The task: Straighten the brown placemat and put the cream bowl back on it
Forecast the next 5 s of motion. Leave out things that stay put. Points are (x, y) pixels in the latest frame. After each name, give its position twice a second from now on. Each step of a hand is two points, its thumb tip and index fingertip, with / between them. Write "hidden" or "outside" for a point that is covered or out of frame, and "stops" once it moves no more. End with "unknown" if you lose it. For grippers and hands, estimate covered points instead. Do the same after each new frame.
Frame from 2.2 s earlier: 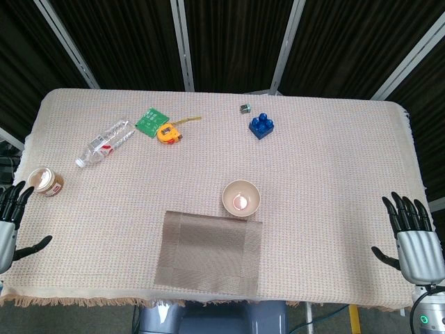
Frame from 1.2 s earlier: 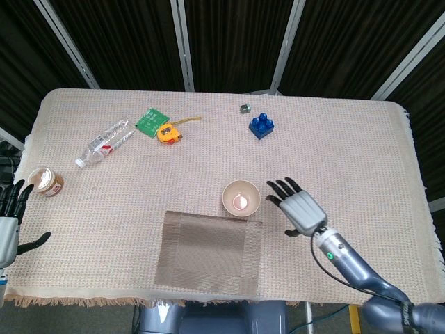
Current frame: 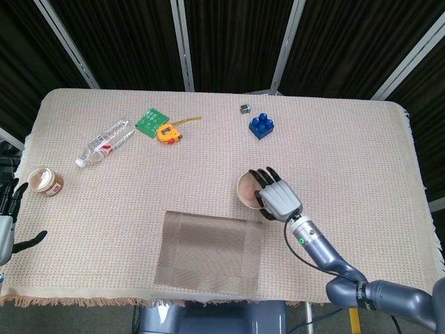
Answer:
cream bowl: (255, 190) (333, 169) (340, 183) stops
left robot hand: (46, 232)/(27, 184) (51, 234)/(34, 185) (52, 235)/(36, 186) (66, 241)/(57, 192) (117, 270)/(126, 251) (141, 283)/(150, 269) (152, 284)/(161, 272) (158, 284)/(166, 272) (160, 282)/(166, 274) (161, 280)/(165, 277) (167, 271)/(169, 268)
right robot hand: (261, 211)/(261, 205) (333, 191)/(336, 186) (342, 207)/(338, 187) (344, 214)/(340, 166) (363, 242)/(368, 192) (362, 247)/(368, 198) (368, 246)/(375, 196) stops

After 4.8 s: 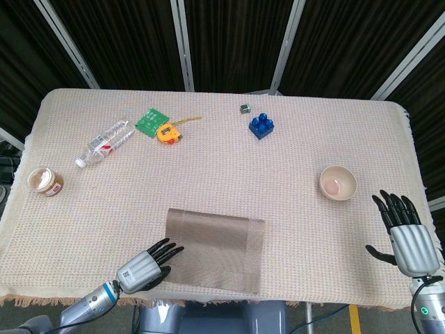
brown placemat: (213, 250) (213, 249) (212, 238) (211, 211) (209, 218) (209, 216) (209, 216) (209, 216) (209, 216) (209, 216) (211, 220)
left robot hand: (161, 280)/(164, 277) (175, 259)/(177, 255) (189, 193)/(194, 186) (160, 160)/(165, 153) (141, 165)/(132, 118) (83, 200)/(66, 149) (64, 220)/(46, 168) (63, 222)/(44, 169) (63, 221)/(45, 169) stops
right robot hand: (366, 246)/(373, 196) (364, 246)/(370, 196) (369, 241)/(379, 190) (375, 241)/(385, 191) (361, 248)/(364, 198) (316, 275)/(297, 241) (282, 287)/(260, 264) (264, 283)/(243, 263) (256, 277)/(236, 258) (251, 275)/(240, 265) (252, 279)/(247, 272)

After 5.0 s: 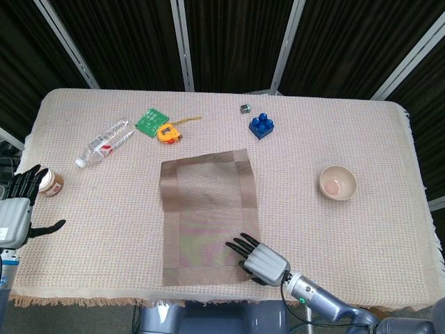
brown placemat: (211, 220) (230, 227) (243, 216) (236, 202) (250, 212) (255, 217) stops
left robot hand: (65, 221)/(48, 169) (69, 223)/(54, 172) (65, 223)/(50, 171) (67, 223)/(53, 172) (71, 224)/(58, 173) (85, 224)/(80, 173) (135, 215)/(145, 183) (167, 207)/(177, 188) (172, 208)/(182, 192) (176, 206)/(184, 194) (181, 206)/(187, 198)
right robot hand: (252, 279)/(247, 272) (291, 262)/(284, 255) (298, 206)/(292, 199) (296, 193)/(292, 185) (313, 192)/(296, 172) (352, 216)/(339, 173) (357, 237)/(365, 186) (358, 244)/(367, 192) (359, 243)/(368, 191) stops

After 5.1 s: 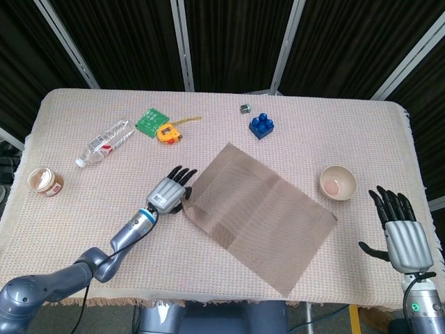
cream bowl: (338, 183) (338, 183) (338, 183) (338, 183) (338, 183) (338, 183) (338, 183) (338, 183) (338, 183) (337, 181) (328, 178)
brown placemat: (257, 217) (252, 218) (229, 222) (213, 230) (215, 235) stops
left robot hand: (181, 206)/(187, 198) (175, 207)/(179, 200) (149, 231)/(153, 223) (136, 257)/(140, 250) (143, 271)/(147, 264) (128, 271)/(150, 229) (92, 234)/(91, 182) (80, 217)/(67, 165) stops
right robot hand: (359, 243)/(370, 191) (359, 245)/(369, 192) (354, 248)/(363, 194) (352, 250)/(359, 197) (351, 250)/(359, 198) (353, 249)/(360, 196) (355, 245)/(359, 193) (334, 221)/(333, 185) (330, 207)/(330, 181) (333, 202)/(334, 183) (327, 196)/(328, 189)

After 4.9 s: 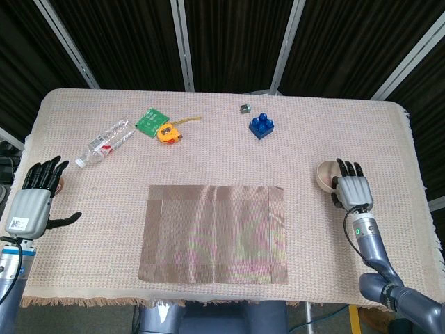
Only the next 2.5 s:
cream bowl: (334, 177) (300, 182) (229, 221) (217, 226) (220, 232) (220, 232)
right robot hand: (332, 195)/(334, 187) (303, 202)/(303, 196) (244, 238)/(238, 231) (229, 244)/(223, 237) (264, 241)/(234, 206) (348, 175)/(349, 124)

